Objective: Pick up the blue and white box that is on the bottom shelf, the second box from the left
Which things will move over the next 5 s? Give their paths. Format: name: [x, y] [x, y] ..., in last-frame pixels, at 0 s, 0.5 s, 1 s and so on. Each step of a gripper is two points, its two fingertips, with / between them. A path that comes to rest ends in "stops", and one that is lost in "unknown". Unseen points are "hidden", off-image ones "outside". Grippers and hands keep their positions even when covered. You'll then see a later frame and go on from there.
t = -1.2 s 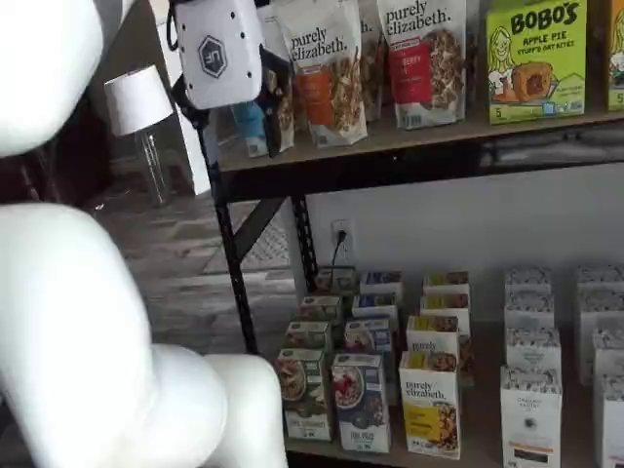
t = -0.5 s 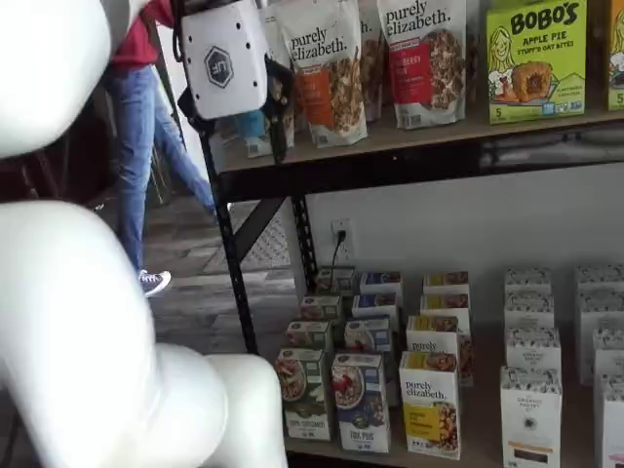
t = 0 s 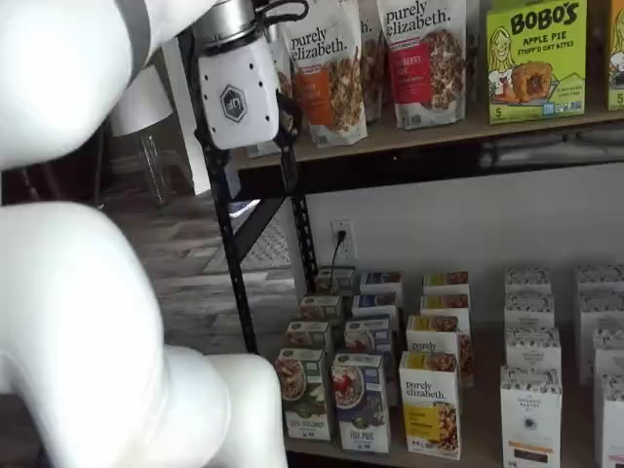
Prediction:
gripper: [236, 189]/[288, 181] [255, 219]/[305, 212] [269, 246]/[318, 241] [281, 273]/[328, 269] [283, 295]/[328, 293] [284, 319]/[327, 319] [287, 338]/[328, 338] [292, 350]/[333, 350] [298, 356]/[337, 356] [292, 366]/[331, 366] [297, 373]/[335, 374]

